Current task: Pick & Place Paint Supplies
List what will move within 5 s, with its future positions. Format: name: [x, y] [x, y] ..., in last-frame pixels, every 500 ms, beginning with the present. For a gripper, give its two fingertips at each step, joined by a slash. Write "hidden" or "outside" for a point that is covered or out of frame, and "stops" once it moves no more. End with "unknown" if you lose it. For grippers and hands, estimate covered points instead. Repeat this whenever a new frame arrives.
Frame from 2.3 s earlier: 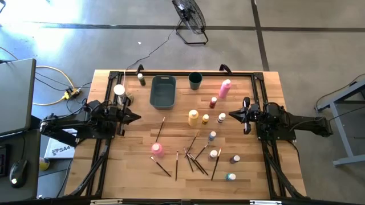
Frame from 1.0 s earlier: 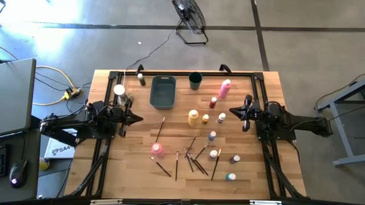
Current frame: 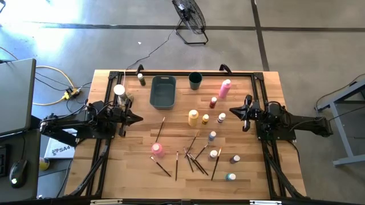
robot's left gripper: [143, 119]/[143, 119] [143, 117]/[143, 117] [142, 114]/[142, 114] [145, 114]/[145, 114] [148, 115]/[148, 115] [148, 115]/[148, 115] [148, 115]/[148, 115] [148, 115]/[148, 115] [148, 115]/[148, 115] [145, 123]/[145, 123] [145, 134]/[145, 134]

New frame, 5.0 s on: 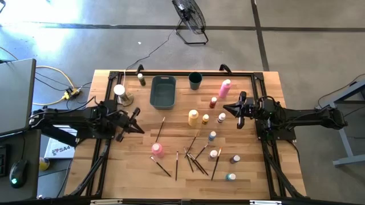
robot's left gripper: [145, 134]/[145, 134] [146, 135]/[145, 137] [147, 133]/[143, 139] [147, 134]/[143, 140] [152, 134]/[144, 143] [155, 140]/[147, 150] [158, 141]/[150, 151] [160, 141]/[152, 151] [159, 144]/[151, 155] [160, 142]/[153, 152] [162, 143]/[155, 154]

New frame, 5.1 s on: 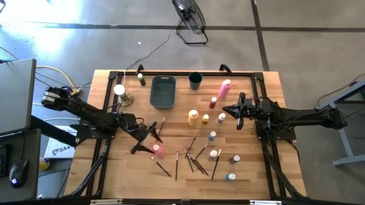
pink paint bottle with white cap: [158, 150] [158, 150] [158, 150] [158, 150] [159, 151] [159, 151] [160, 149] [162, 144] [165, 137] [169, 120] [165, 99]
robot's left gripper: [163, 144]/[155, 154] [164, 146]/[156, 156] [164, 145]/[156, 155] [162, 147]/[157, 154] [162, 148]/[158, 153] [161, 149]/[158, 153] [163, 146]/[160, 151] [165, 138]/[163, 143] [168, 130]/[167, 135] [172, 111]/[173, 117] [168, 86]/[170, 90]

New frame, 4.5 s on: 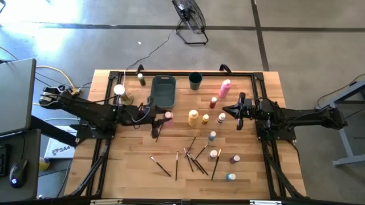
pink paint bottle with white cap: [169, 120] [165, 99] [161, 82] [157, 80] [159, 83] stops
robot's left gripper: [172, 111]/[173, 117] [168, 86]/[170, 90] [160, 70]/[163, 74] [156, 71]/[159, 74] [159, 73]/[162, 76] [160, 74]/[163, 77] stops

